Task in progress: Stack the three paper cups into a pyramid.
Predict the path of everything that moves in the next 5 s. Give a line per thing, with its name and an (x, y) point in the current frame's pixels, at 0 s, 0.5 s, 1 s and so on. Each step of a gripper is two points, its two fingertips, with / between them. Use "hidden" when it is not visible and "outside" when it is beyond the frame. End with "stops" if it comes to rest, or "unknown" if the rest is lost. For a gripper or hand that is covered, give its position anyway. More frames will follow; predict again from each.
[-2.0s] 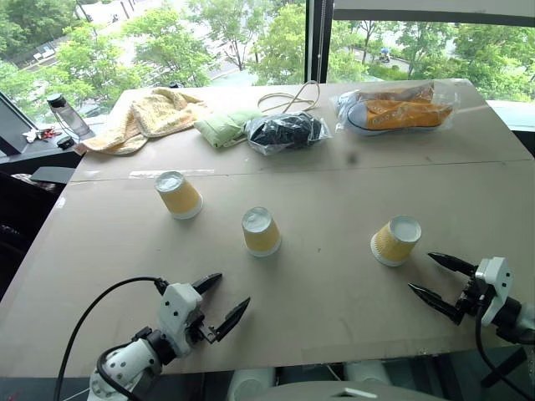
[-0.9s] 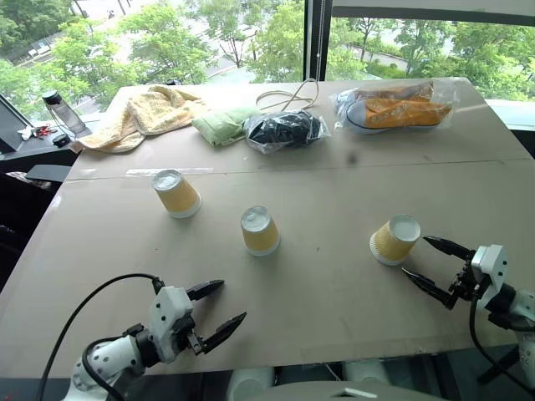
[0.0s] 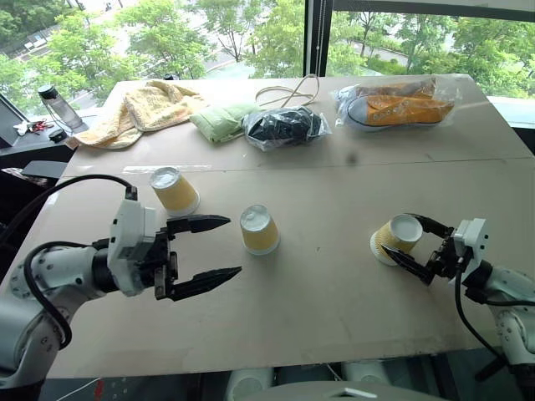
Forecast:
yellow paper cup: (395, 241) (356, 226) (317, 211) (292, 206) (289, 203) stops
yellow paper cup: (260, 231) (260, 231) (260, 231) (260, 231) (260, 231) (259, 231) (252, 231) (250, 235) (300, 210) (338, 197) (322, 200)
left gripper: (231, 220)/(242, 268) (221, 218)/(233, 265) (212, 216)/(224, 263) (202, 214)/(215, 259) (199, 213)/(211, 257) (188, 221)/(201, 262) (176, 233)/(191, 272) (171, 232)/(187, 271) (198, 203)/(210, 248) (207, 198)/(217, 241) (206, 199)/(216, 242)
right gripper: (401, 214)/(381, 245) (360, 201)/(343, 229) (318, 188)/(304, 213) (294, 178)/(279, 204) (298, 165)/(279, 195) (289, 160)/(269, 199) (252, 200)/(240, 243) (242, 209)/(233, 238) (299, 177)/(290, 210) (341, 171)/(327, 191) (323, 175)/(309, 196)

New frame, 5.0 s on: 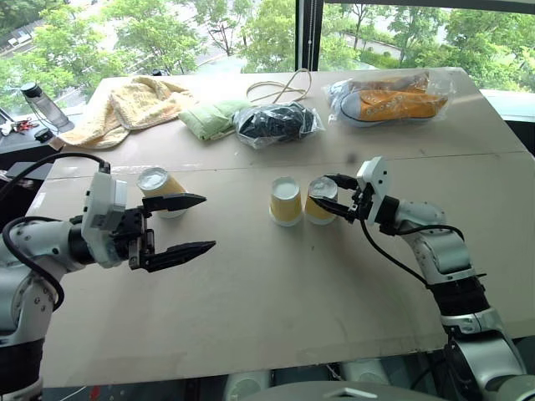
yellow paper cup: (173, 191) (173, 191) (173, 191) (173, 191) (173, 191) (176, 180) (288, 136) (319, 174) (320, 170) (317, 171) (315, 173)
left gripper: (206, 199)/(216, 242) (206, 197)/(217, 241) (150, 194)/(185, 211) (132, 174)/(176, 180) (152, 167)/(191, 174) (156, 165)/(188, 168) (280, 115)/(303, 133) (320, 156)/(336, 174) (321, 153)/(336, 171) (318, 153)/(334, 172) (318, 149)/(333, 173)
right gripper: (323, 175)/(309, 196) (322, 177)/(303, 206) (357, 165)/(344, 206) (363, 161)/(352, 206) (365, 165)/(354, 210) (369, 170)/(357, 216) (388, 167)/(374, 211) (405, 187)/(387, 226) stops

